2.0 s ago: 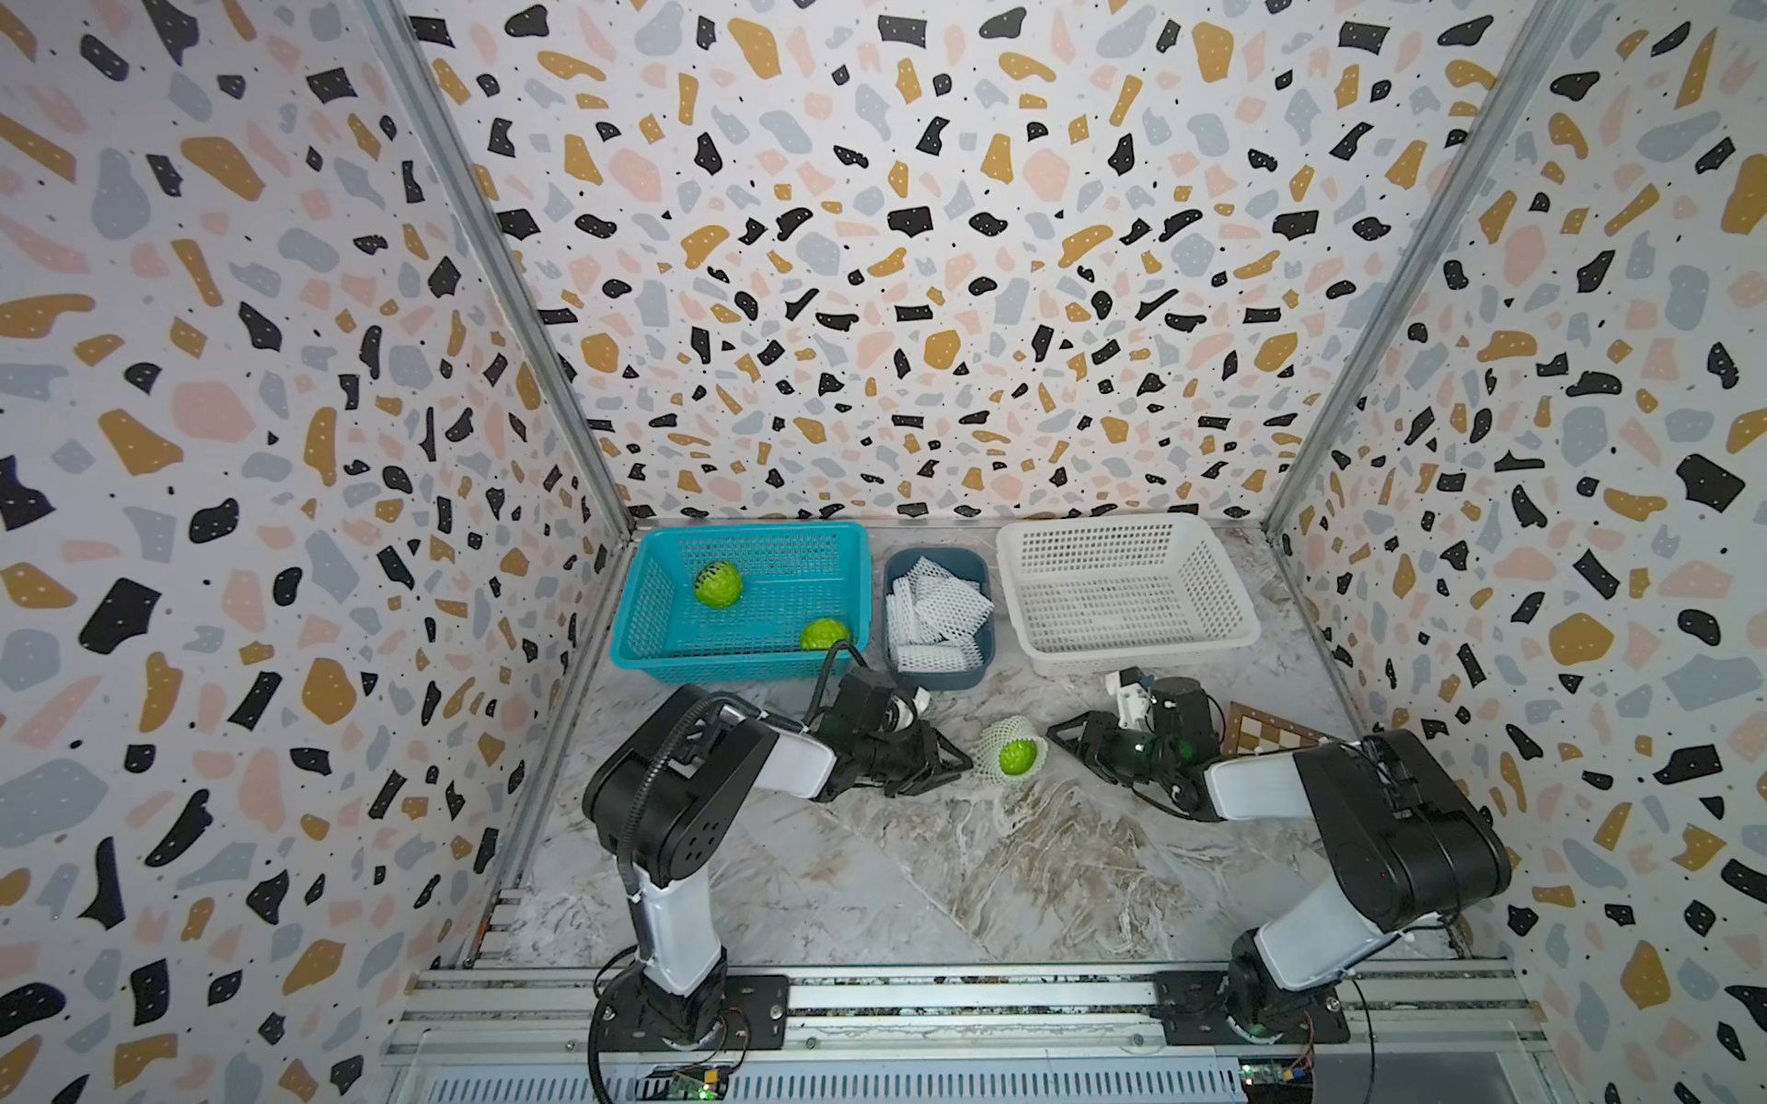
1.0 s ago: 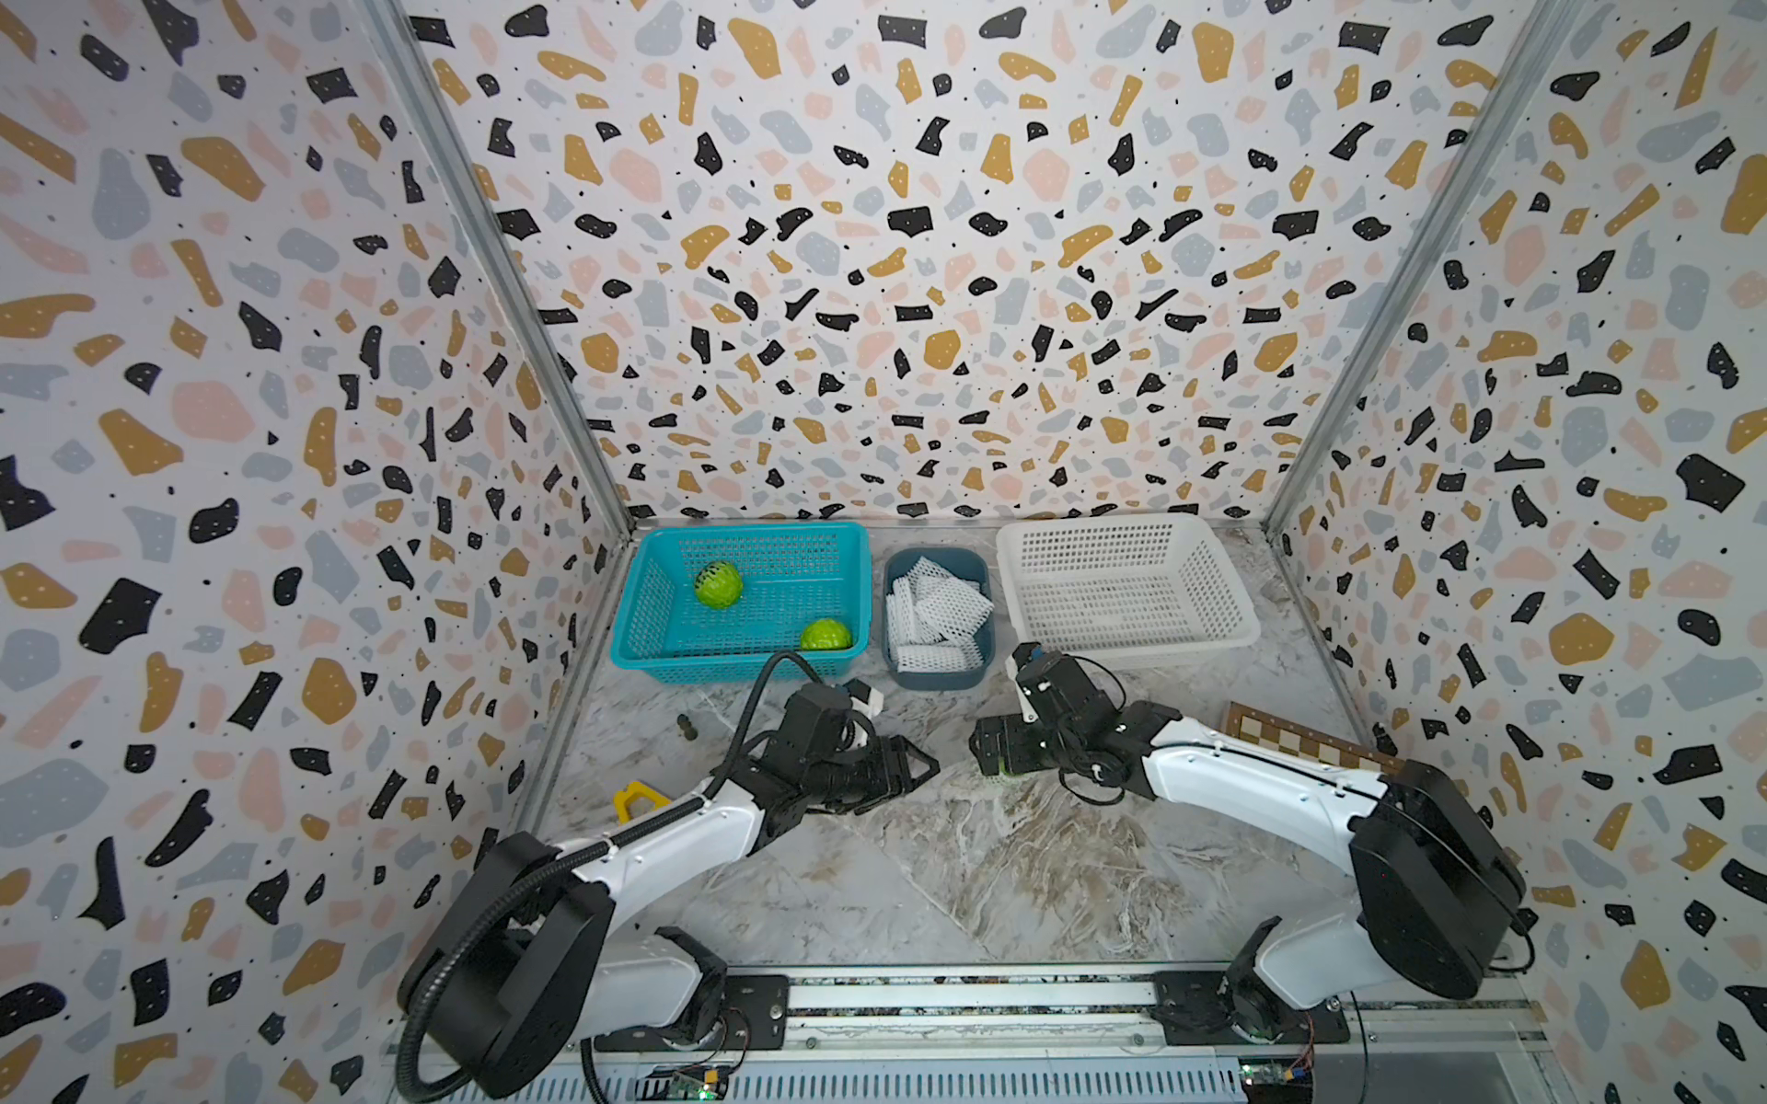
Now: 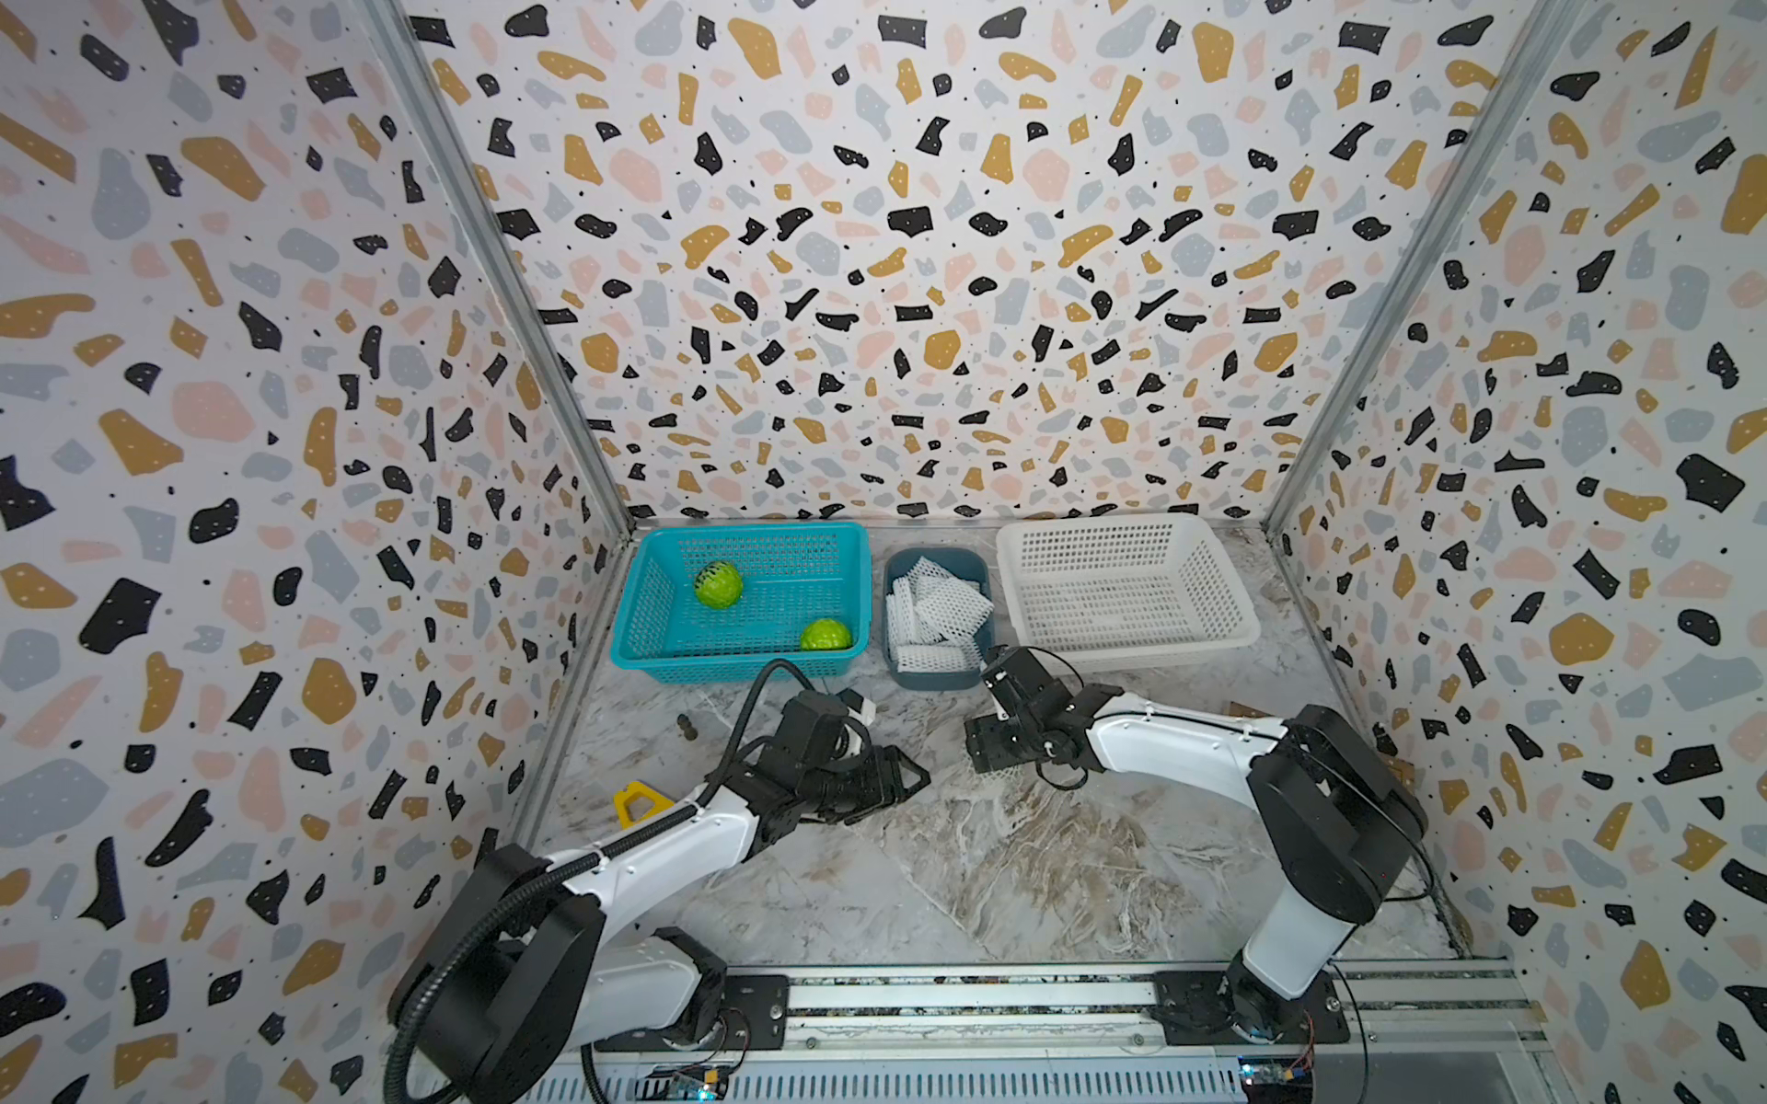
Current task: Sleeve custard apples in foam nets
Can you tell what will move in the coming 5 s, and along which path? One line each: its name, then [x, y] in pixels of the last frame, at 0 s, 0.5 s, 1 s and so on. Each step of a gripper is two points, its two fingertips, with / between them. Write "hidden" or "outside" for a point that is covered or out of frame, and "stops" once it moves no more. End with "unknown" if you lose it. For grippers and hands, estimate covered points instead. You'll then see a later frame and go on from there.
robot's right gripper: [968, 749]/[1017, 736] [966, 756]/[1011, 740] [957, 803]/[997, 774] [958, 812]/[1011, 773] [946, 791]/[1005, 761] [952, 775]/[1015, 759] [958, 789]/[1010, 776] [957, 794]/[1009, 778] [955, 790]/[1002, 772] [963, 805]/[1005, 775] [950, 812]/[998, 770]

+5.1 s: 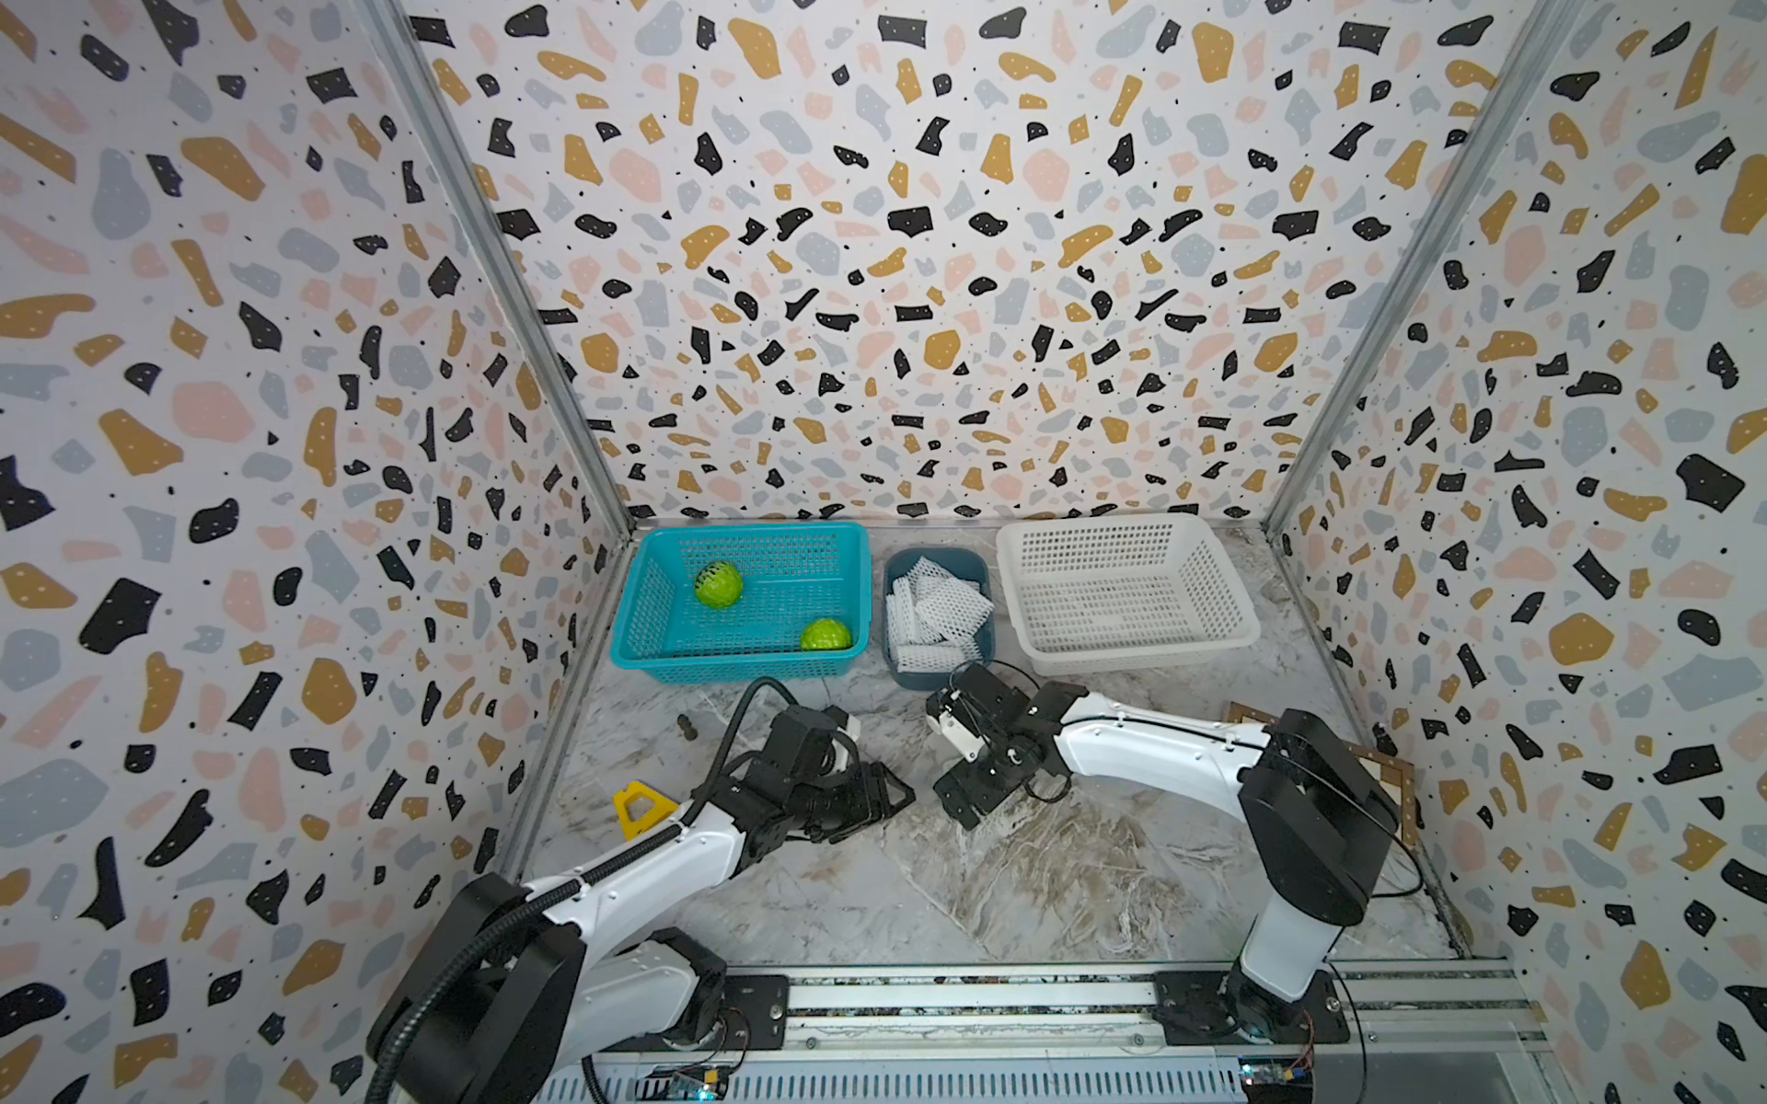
robot's right gripper: [948, 810]/[998, 766] [947, 772]/[1006, 739] [953, 775]/[1013, 760] [950, 799]/[1003, 783] stops

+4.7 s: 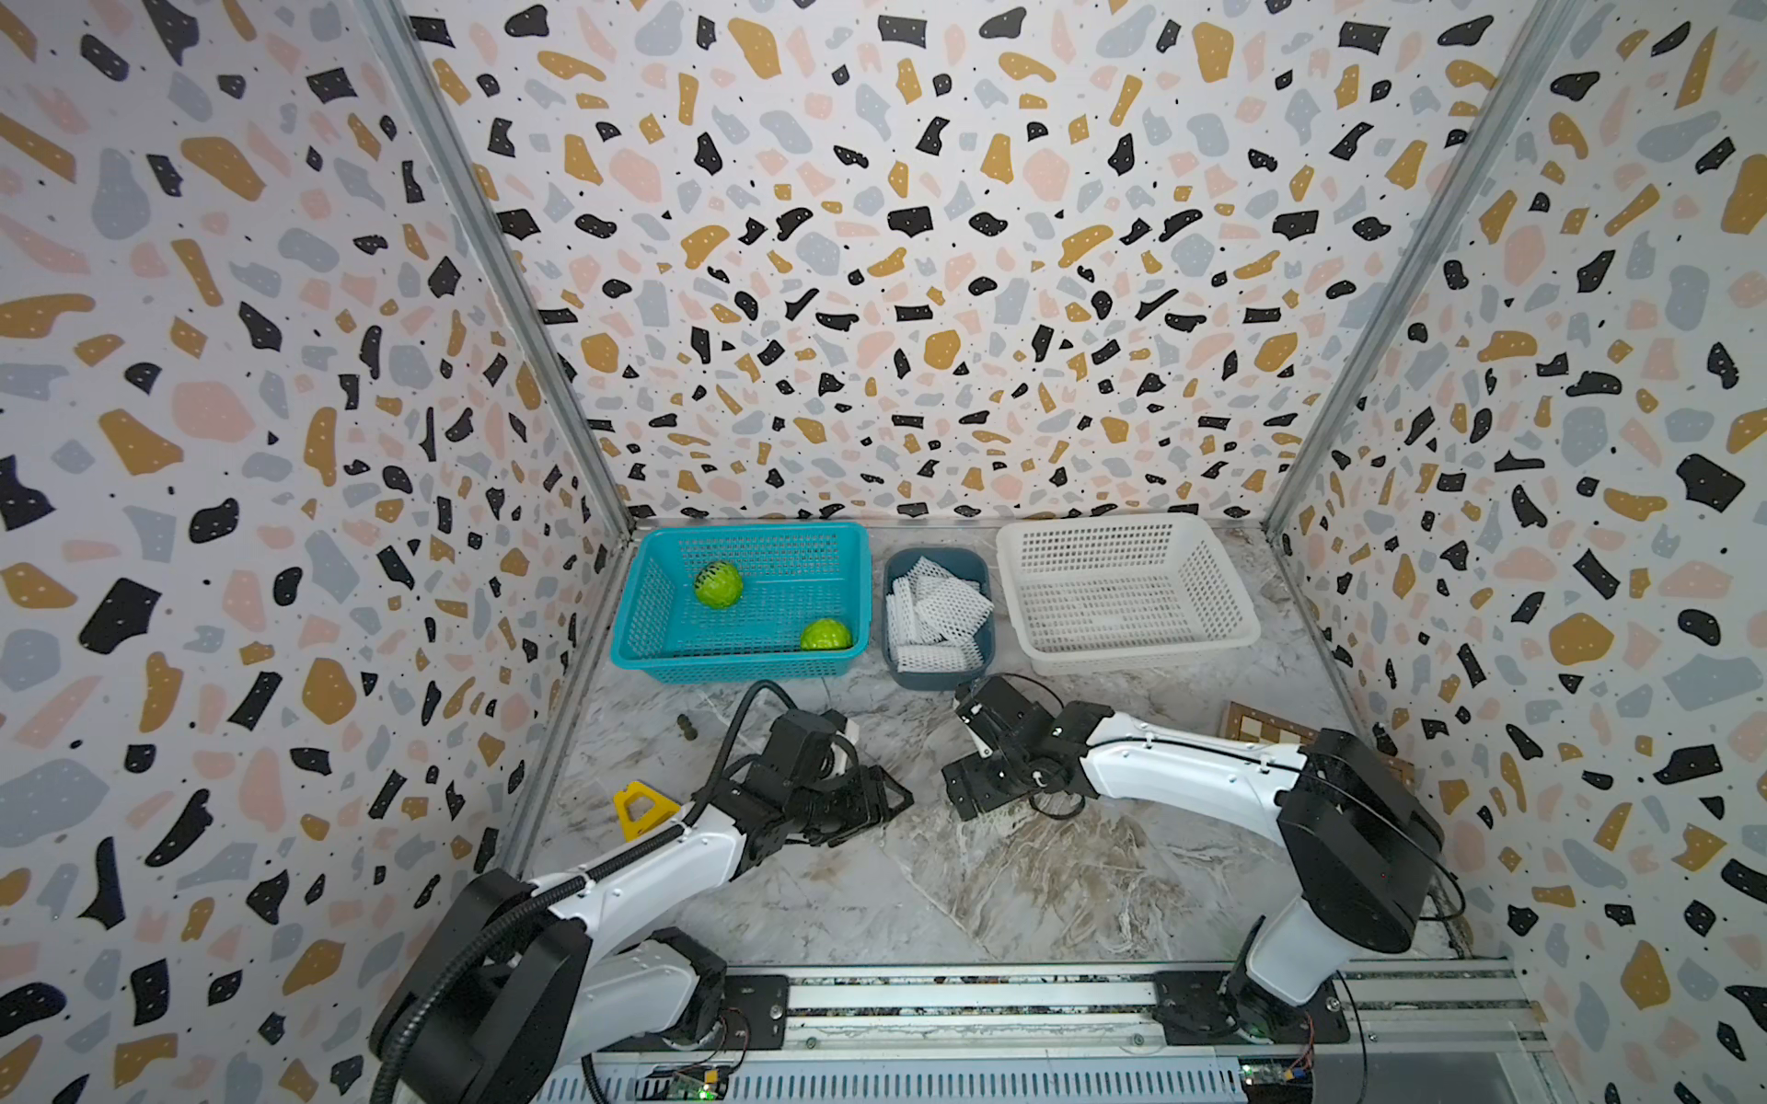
white foam net: [980, 792] [980, 792] [980, 792] [980, 792] [987, 728] [1002, 724] [988, 740] stops
robot's left gripper: [878, 815]/[910, 800] [878, 815]/[910, 800] [878, 815]/[910, 800] [878, 814]/[910, 799] [875, 761]/[907, 748] [916, 718]/[928, 714] [939, 725]/[952, 719] stops
robot's right gripper: [950, 794]/[1008, 769] [955, 796]/[1006, 772] [954, 794]/[1003, 770] [954, 794]/[1002, 769] [968, 754]/[1009, 724] [972, 759]/[1005, 707] [960, 778]/[990, 721] [955, 782]/[985, 724] [960, 777]/[991, 718] stops

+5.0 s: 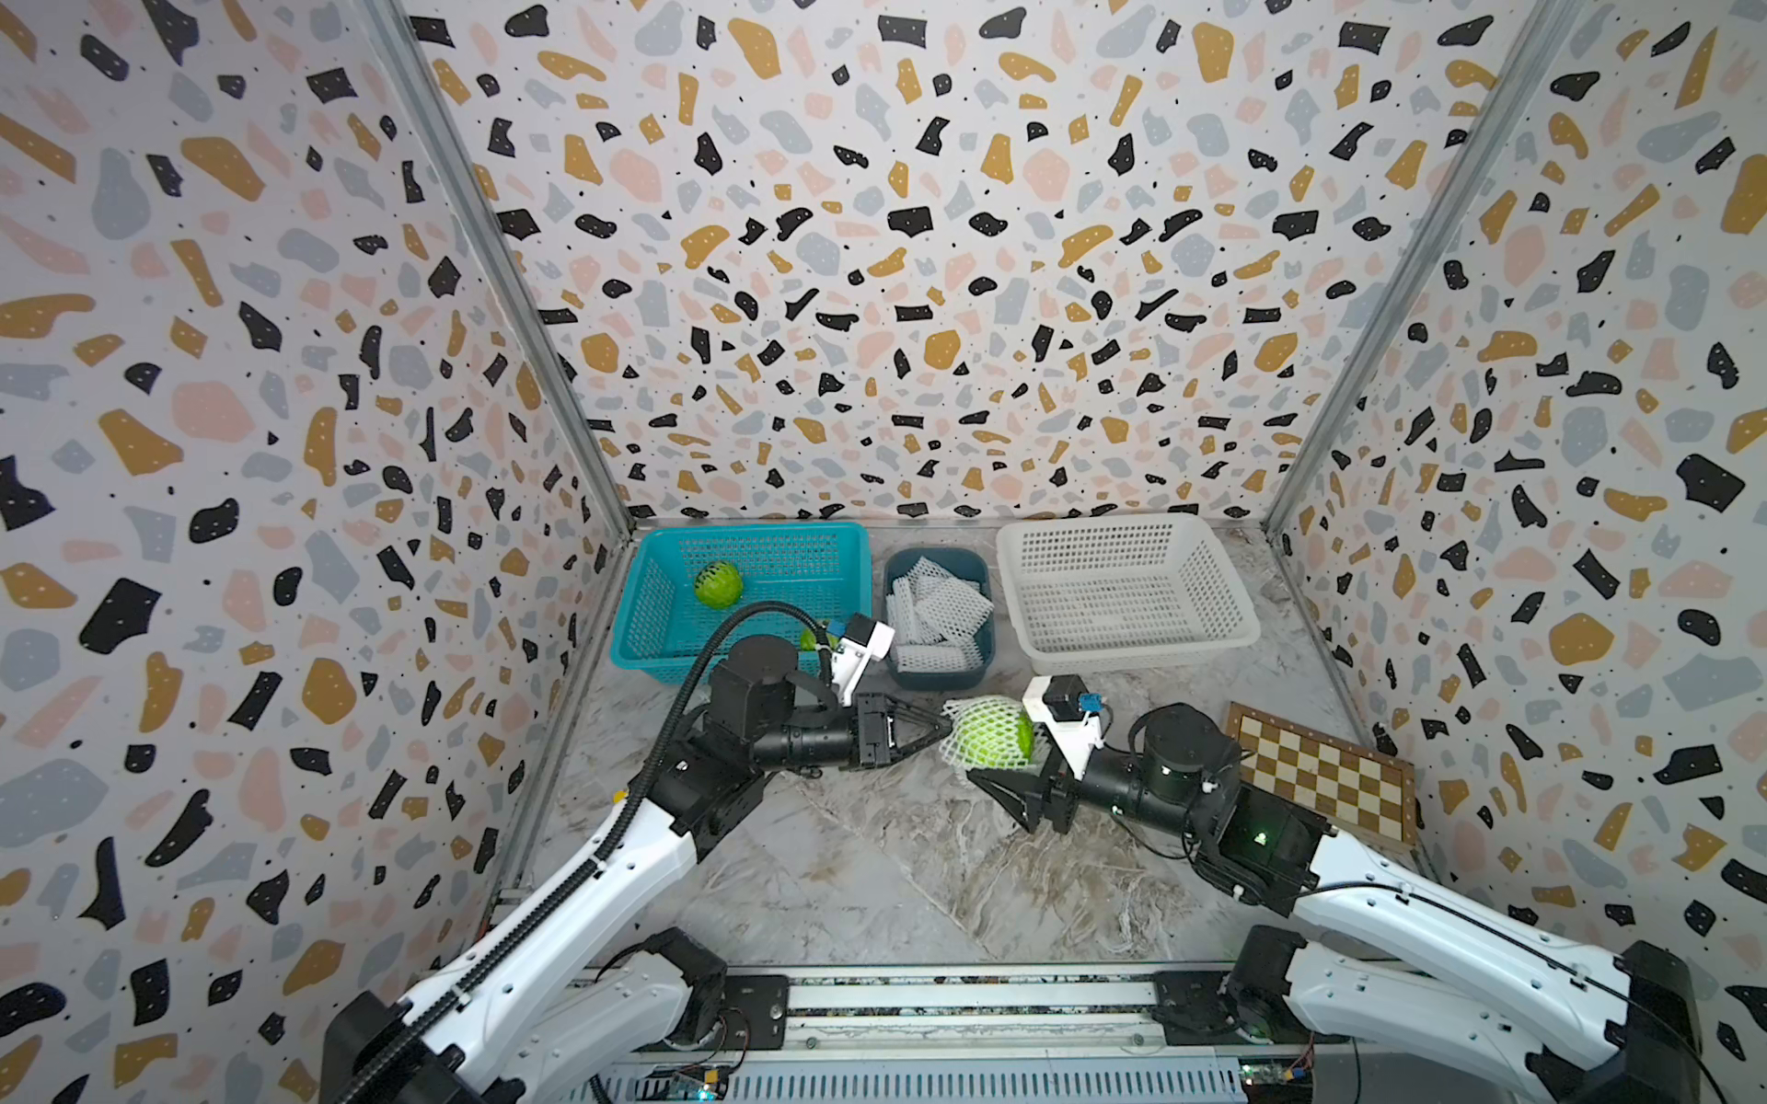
green custard apple: [997, 734] [1005, 720] [1049, 610] [1087, 576] [1071, 574] hidden hidden hidden hidden [1041, 588] [1041, 588]
white foam net: [986, 734] [997, 718] [1046, 607] [1084, 574] [1071, 571] hidden hidden hidden hidden [1041, 585] [1041, 585]
robot's left gripper: [943, 729]/[950, 727] [891, 719]/[916, 708] [864, 751]/[900, 736] [855, 758]/[894, 744] [853, 758]/[892, 740] [853, 759]/[893, 740] [853, 763]/[893, 743] [853, 764]/[894, 744] [847, 761]/[890, 740] [788, 697]/[843, 666] [769, 629]/[824, 600]
robot's right gripper: [969, 770]/[999, 714] [979, 752]/[1010, 703] [1020, 628]/[1064, 613] [1066, 577]/[1108, 587] [1048, 566]/[1085, 578] [1036, 574]/[1071, 587] [1030, 581]/[1065, 595] [1028, 580]/[1075, 596] [1054, 556]/[1107, 571] [1013, 660]/[1072, 656] [995, 745]/[1051, 726]

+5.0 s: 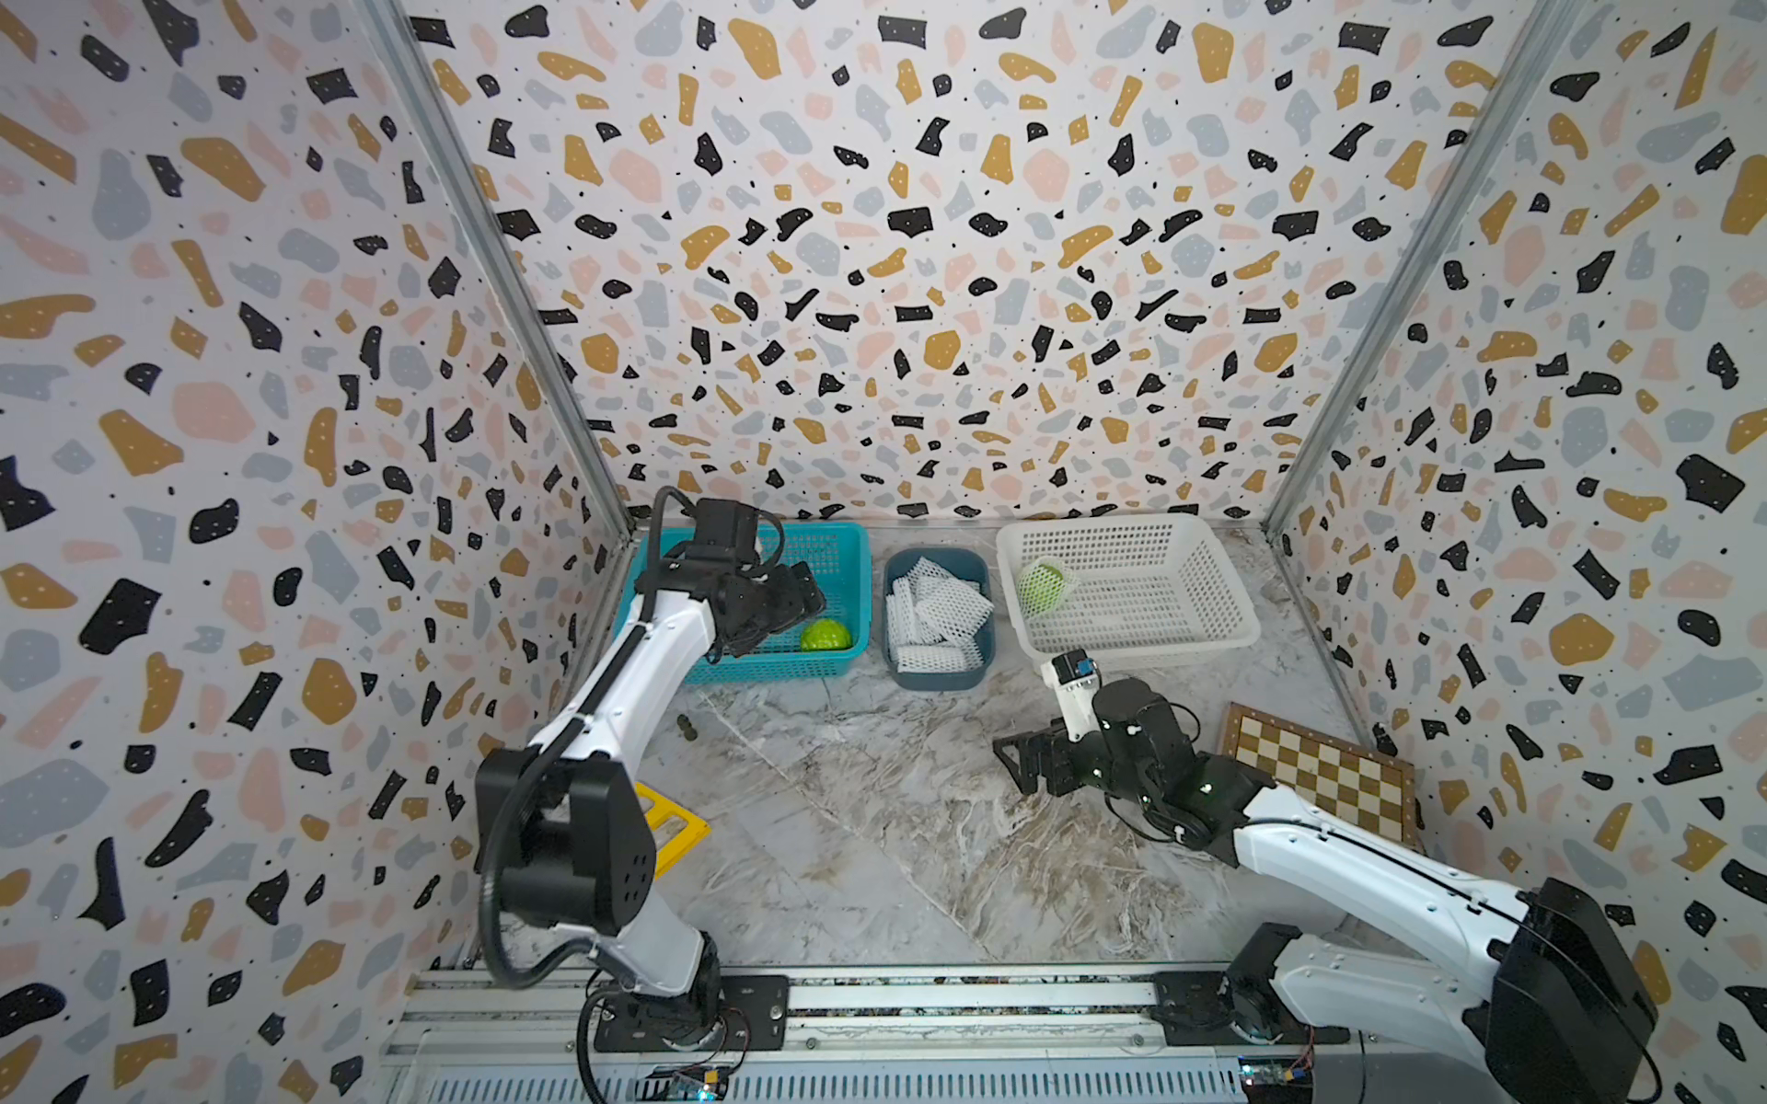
green custard apple: [826, 640] [826, 640] [825, 640] [819, 630] [798, 580] [812, 602] [858, 715] [898, 749] [917, 763] stops
robot's left gripper: [769, 629]/[824, 600] [791, 635]/[843, 610] [801, 653]/[847, 630] [809, 653]/[848, 633] [784, 586]/[824, 564] [797, 609]/[835, 583] [838, 714]/[881, 698] [876, 750]/[926, 751] [901, 748]/[949, 762] [904, 751]/[953, 772] [906, 740]/[965, 765]
robot's right gripper: [995, 745]/[1051, 726] [999, 752]/[1054, 732] [1000, 752]/[1056, 731] [1001, 752]/[1057, 733] [1002, 750]/[1058, 731] [1004, 739]/[1060, 714] [1018, 767]/[1066, 732] [1033, 782]/[1082, 749] [1040, 783]/[1092, 753] stops

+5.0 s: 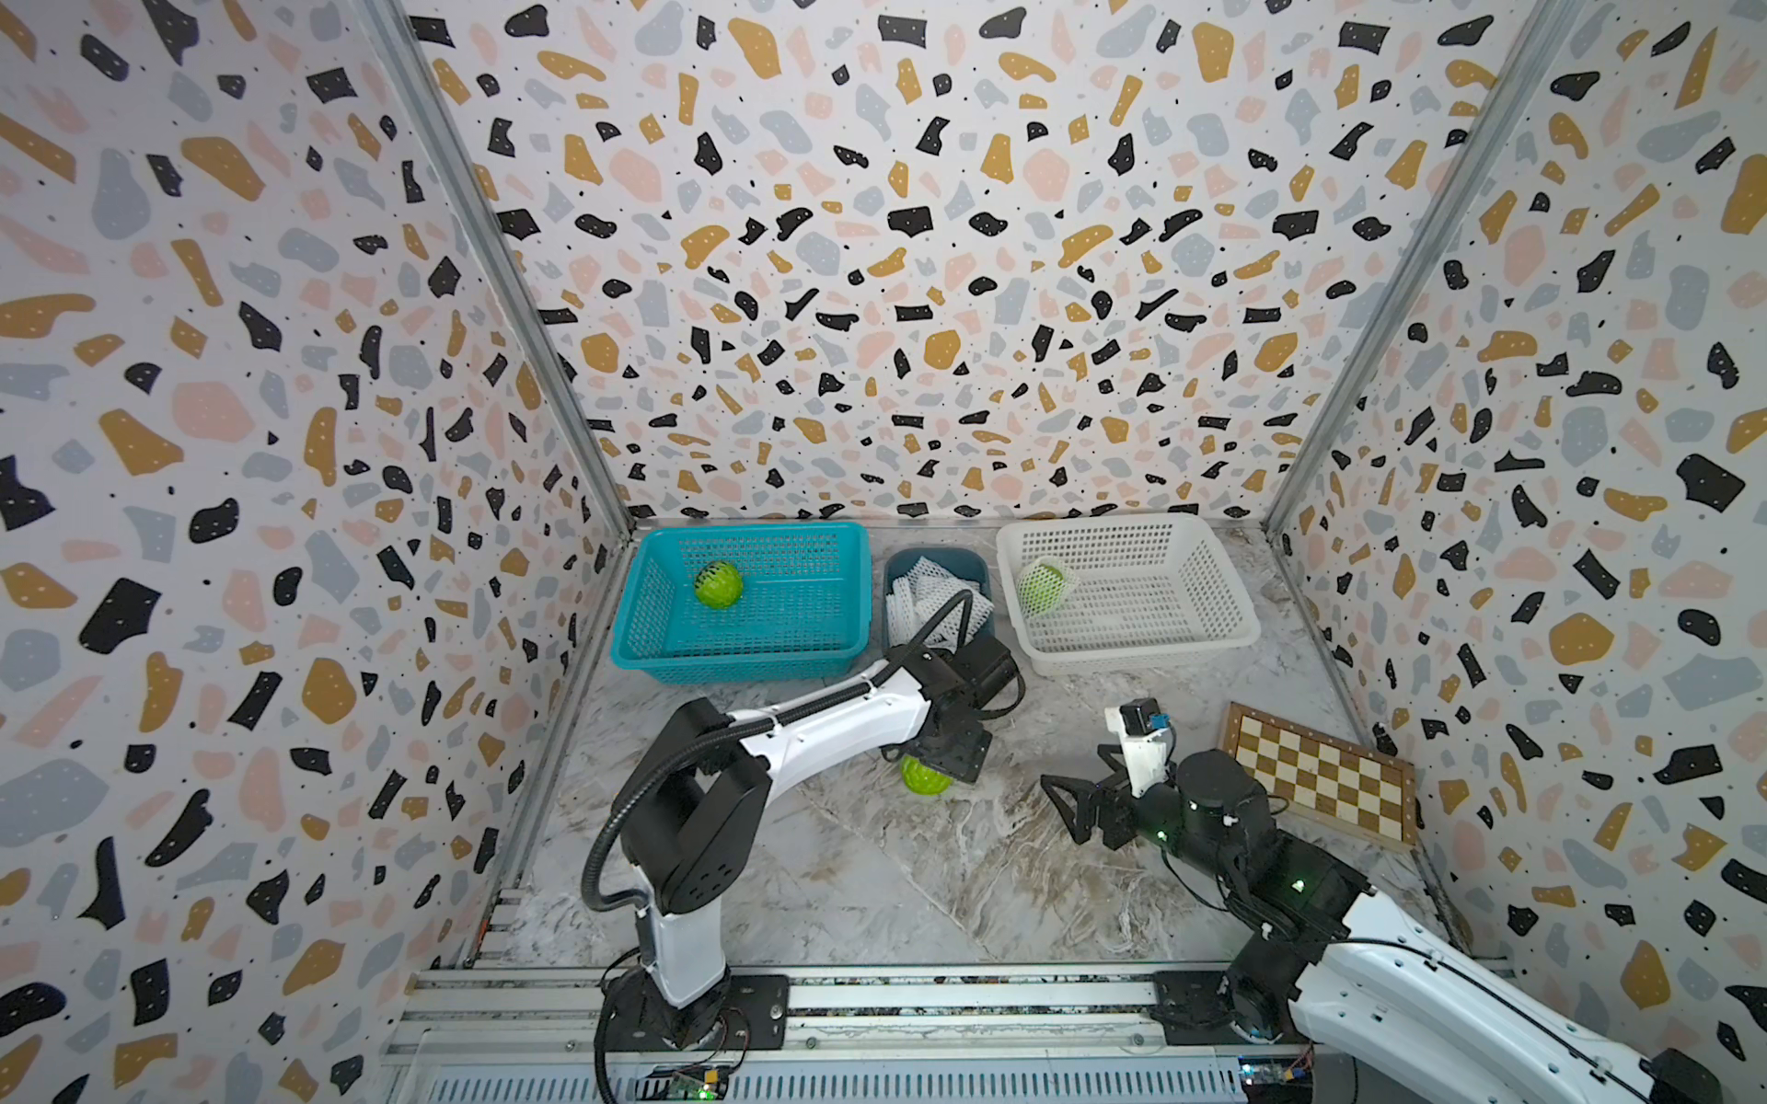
white foam net: [950, 602] [950, 602] [950, 602] [941, 614] [932, 625] [927, 636] [940, 645] [953, 701] stops
robot's left gripper: [906, 740]/[965, 765] [869, 736]/[930, 753] [820, 772]/[876, 774] [817, 777]/[872, 775] [816, 775]/[870, 771] [825, 771]/[873, 767] [844, 731]/[884, 727] [901, 713]/[932, 710] [929, 720]/[951, 717] [942, 718]/[944, 718] [936, 713]/[937, 713]
robot's right gripper: [1043, 779]/[1098, 751] [1020, 744]/[1074, 720] [956, 673]/[1003, 659] [923, 666]/[964, 651] [926, 659]/[945, 651] [934, 628]/[943, 623] [958, 648]/[968, 642] [977, 720]/[985, 712] [977, 728]/[984, 720] [971, 738]/[984, 722] [1025, 709]/[1053, 689]

